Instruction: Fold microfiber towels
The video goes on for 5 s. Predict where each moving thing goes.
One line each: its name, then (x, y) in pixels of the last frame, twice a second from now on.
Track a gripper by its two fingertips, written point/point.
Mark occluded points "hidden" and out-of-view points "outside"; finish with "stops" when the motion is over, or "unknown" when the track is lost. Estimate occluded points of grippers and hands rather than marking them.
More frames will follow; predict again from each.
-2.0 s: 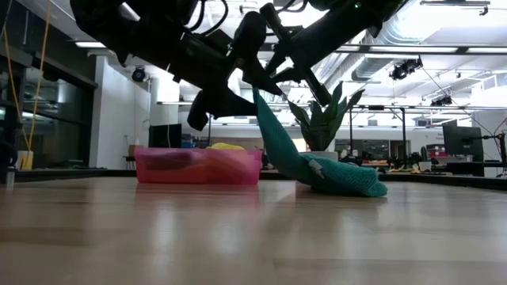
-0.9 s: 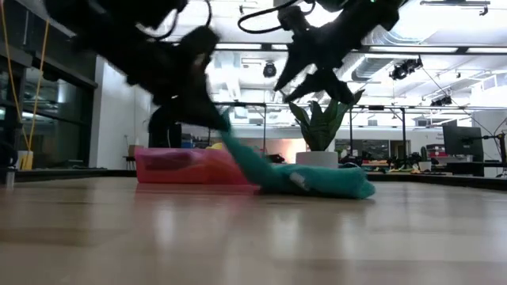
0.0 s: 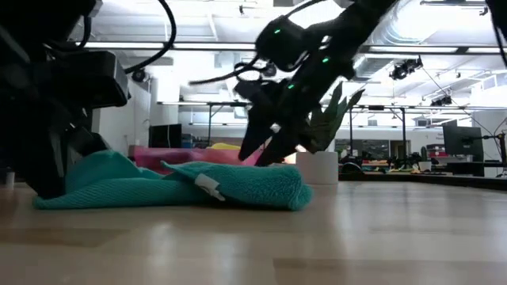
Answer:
teal microfiber towel: (176, 186) (182, 185) (184, 182) (211, 150) (217, 110) (235, 101) (243, 116) (242, 136) (221, 151) (218, 168) (223, 191)
robot's left gripper: (53, 204)/(53, 204) (71, 199)/(71, 199) (75, 187)/(75, 187) (151, 64)/(151, 64) (175, 8)/(175, 8) (176, 34)/(176, 34) (164, 66)/(164, 66) (148, 93)/(148, 93) (76, 133)/(76, 133) (37, 159)/(37, 159) outside
robot's right gripper: (241, 158)/(255, 166) (222, 176)/(236, 179) (238, 187)/(239, 187) (266, 92)/(266, 92) (303, 37)/(303, 37) (311, 42)/(311, 42) (317, 40)/(317, 40) (338, 74)/(338, 74) (347, 99)/(347, 99) (374, 136)/(374, 136) (388, 151)/(389, 159)

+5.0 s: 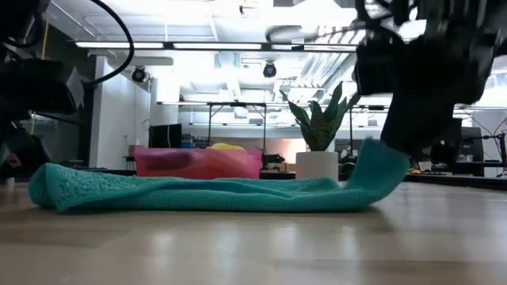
teal microfiber towel: (223, 192) (233, 194) (233, 194) (233, 194) (234, 194) (240, 193) (245, 192) (247, 191) (241, 195) (243, 197) (253, 195)
robot's left gripper: outside (44, 147)/(24, 124) (117, 146)/(108, 134) (133, 144)/(126, 138) (148, 148)/(148, 148) (147, 189)/(147, 189) (167, 193)/(167, 193) (166, 193)/(166, 193) (165, 194)/(165, 194) (158, 186)/(158, 186) (170, 159)/(170, 159)
robot's right gripper: (390, 144)/(391, 156) (393, 80)/(378, 118) (331, 116)/(333, 131) (317, 117)/(324, 132) (263, 137)/(266, 140) (227, 156)/(227, 156) (233, 168)/(233, 169) (240, 186)/(240, 186) (304, 177)/(304, 177) (298, 176)/(298, 176) (299, 192)/(299, 192)

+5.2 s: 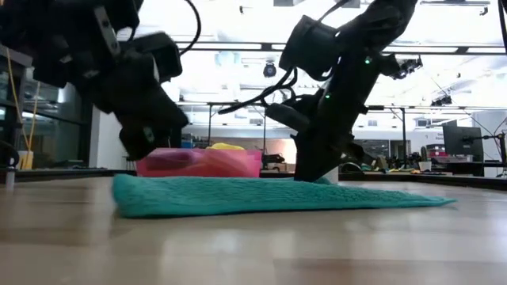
teal microfiber towel: (258, 195) (269, 194) (271, 194) (270, 196) (268, 198) (247, 204) (244, 204) (244, 204) (243, 204) (240, 206) (237, 214)
robot's left gripper: (183, 124)/(183, 123) (188, 148)/(188, 148) (176, 145)/(176, 145) (190, 174)/(190, 174) (100, 213)/(100, 213) (11, 206)/(11, 206) (63, 141)/(63, 141) (118, 123)/(118, 123) (151, 134)/(151, 134) (152, 196)/(152, 196) (139, 209)/(139, 209)
robot's right gripper: (299, 190)/(299, 190) (301, 173)/(301, 173) (371, 177)/(371, 177) (416, 205)/(416, 205) (450, 214)/(450, 214) (446, 186)/(446, 186) (393, 132)/(393, 132) (405, 176)/(405, 176) (356, 195)/(356, 195) (325, 182)/(325, 182) (309, 150)/(309, 150)

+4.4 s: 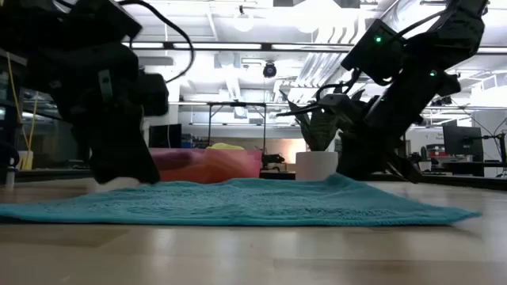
teal microfiber towel: (241, 203) (238, 212) (234, 220) (231, 228) (231, 228) (231, 228) (231, 229) (231, 230) (235, 227) (232, 229) (231, 230)
robot's left gripper: (156, 179)/(156, 179) (141, 208)/(141, 208) (100, 221)/(100, 221) (53, 191)/(53, 191) (213, 147)/(213, 147) (259, 199)/(259, 199) (256, 203)/(256, 203) (224, 226)/(224, 226) (236, 221)/(236, 221) (240, 217)/(240, 217) (235, 221)/(235, 221)
robot's right gripper: (334, 187)/(334, 187) (302, 152)/(302, 152) (357, 171)/(357, 171) (379, 205)/(379, 205) (351, 201)/(351, 201) (342, 204)/(342, 204) (280, 126)/(280, 126) (365, 183)/(365, 183) (341, 209)/(341, 209) (288, 177)/(288, 177) (349, 189)/(349, 189)

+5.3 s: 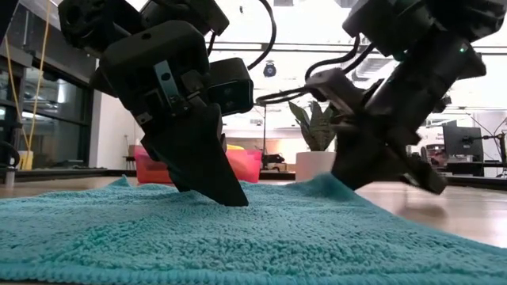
teal microfiber towel: (231, 230) (228, 228) (229, 228) (231, 229) (231, 226) (230, 222) (174, 214) (170, 220) (181, 217) (176, 221) (176, 221)
robot's left gripper: (235, 221)/(235, 221) (235, 221)/(235, 221) (237, 220)/(237, 220) (245, 214)/(245, 214) (257, 208)/(257, 208) (254, 209)/(254, 209) (254, 209)/(254, 209) (258, 205)/(258, 205) (331, 121)/(331, 121) (321, 122)/(321, 122) (244, 170)/(244, 170)
robot's right gripper: (329, 206)/(329, 206) (266, 171)/(266, 171) (260, 158)/(260, 158) (285, 146)/(285, 146) (308, 195)/(308, 195) (282, 177)/(282, 177) (251, 140)/(251, 140) (348, 126)/(348, 126) (382, 117)/(382, 117) (378, 109)/(378, 109) (369, 83)/(369, 83)

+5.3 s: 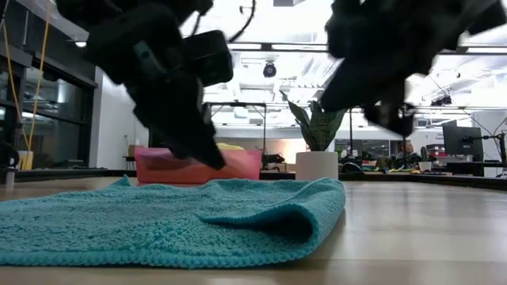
teal microfiber towel: (176, 221) (176, 221) (184, 221) (211, 225) (236, 230) stops
robot's left gripper: (222, 164)/(222, 164) (202, 191)/(202, 191) (189, 199)/(189, 199) (190, 201)/(190, 201) (184, 197)/(184, 197) (198, 72)/(198, 72) (173, 129)/(174, 129) (153, 180)/(159, 173) (156, 190)/(158, 187) stops
robot's right gripper: (328, 105)/(328, 105) (249, 167)/(249, 167) (317, 211)/(317, 211) (463, 201)/(463, 201) outside (432, 119)/(432, 119) (378, 133)/(378, 133) (365, 136)/(372, 147) (363, 135)/(371, 148) (350, 180)/(364, 192) (337, 196)/(352, 204)

